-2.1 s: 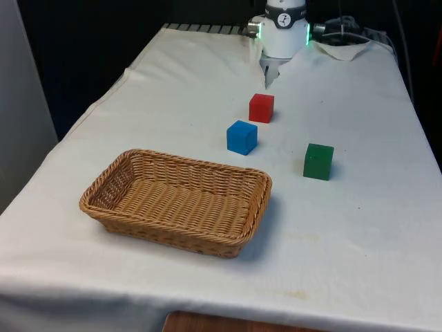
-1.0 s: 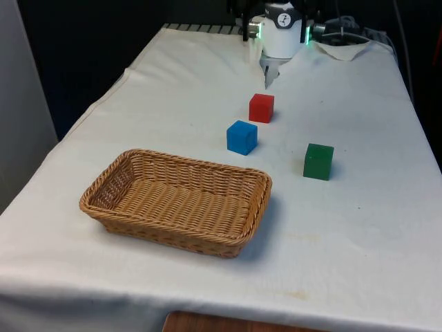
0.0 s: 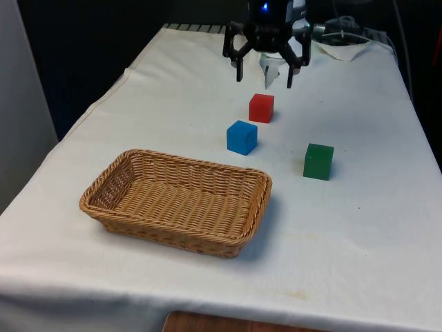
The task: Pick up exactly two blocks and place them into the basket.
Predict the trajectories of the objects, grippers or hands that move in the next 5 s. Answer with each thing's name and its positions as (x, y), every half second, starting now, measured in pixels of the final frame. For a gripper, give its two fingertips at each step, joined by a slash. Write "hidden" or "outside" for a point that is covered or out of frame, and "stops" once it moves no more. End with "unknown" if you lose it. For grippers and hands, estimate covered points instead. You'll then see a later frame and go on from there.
blue cube: (242, 138) (242, 138) (242, 138) (242, 138) (242, 138) (242, 138) (242, 138) (242, 135) (241, 124) (235, 112) (226, 103)
black two-finger gripper: (239, 81)/(289, 87) (235, 95)/(282, 102) (232, 102)/(277, 110) (223, 114)/(265, 122) (224, 126)/(264, 135) (226, 132)/(261, 140) (229, 137)/(258, 144) (231, 134)/(256, 140) (229, 123)/(255, 130) (223, 112)/(249, 119) (213, 102)/(241, 110)

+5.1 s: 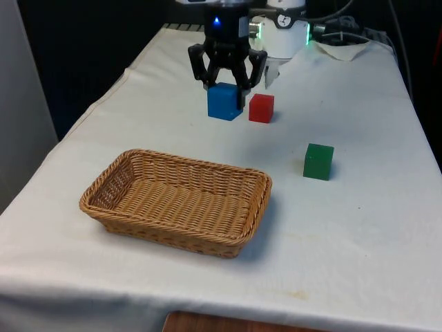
blue cube: (225, 102) (209, 104) (192, 119) (176, 139) (164, 159) (161, 178) stops
black two-finger gripper: (211, 101)/(240, 109) (195, 103)/(224, 112) (179, 118)/(208, 127) (163, 138)/(192, 147) (150, 153)/(180, 163) (143, 161)/(179, 170) (138, 157)/(183, 170) (155, 140)/(203, 152) (172, 121)/(224, 133) (190, 103)/(245, 115) (217, 96)/(274, 106)

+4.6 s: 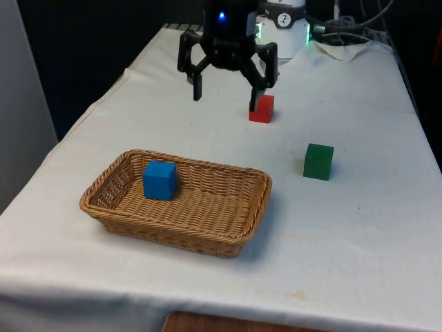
black two-finger gripper: (197, 100)/(251, 111) (225, 94)/(282, 105) (245, 100)/(303, 110) (263, 109)/(320, 118) (271, 121)/(328, 130) (277, 133)/(331, 141) (278, 138)/(331, 145) (283, 142)/(336, 148) (295, 145)/(346, 149) (301, 149)/(351, 151) (304, 156)/(354, 158)

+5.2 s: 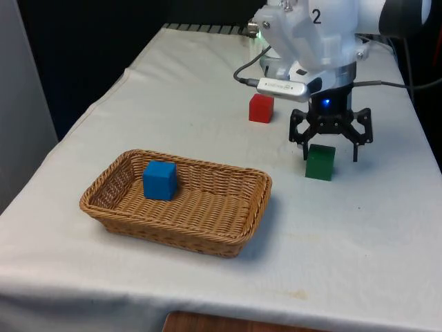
green cube: (320, 163) (331, 164) (334, 156) (335, 132) (329, 119) (311, 109) (284, 118) (259, 134) (235, 146) (215, 159) (209, 178)
black two-finger gripper: (305, 160)/(355, 161) (317, 167)/(347, 168) (318, 159)/(349, 160) (319, 136)/(352, 136) (311, 124)/(346, 124) (294, 113)/(329, 114) (268, 121)/(301, 124) (243, 135)/(275, 141) (220, 146)/(251, 154) (201, 158)/(230, 167) (193, 174)/(224, 184)

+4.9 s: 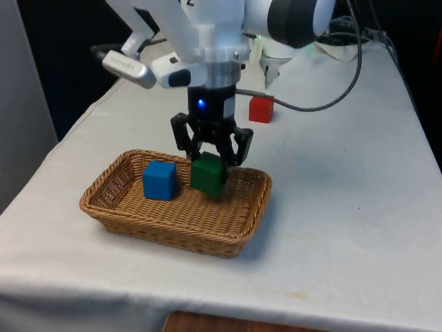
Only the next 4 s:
green cube: (209, 174) (207, 194) stops
black two-finger gripper: (195, 173)/(224, 183) (186, 179)/(225, 190) (181, 164)/(226, 177) (185, 150)/(233, 162) (196, 136)/(245, 146) (207, 129)/(257, 136) (215, 116)/(266, 121) (221, 101)/(273, 103) (224, 94)/(277, 95)

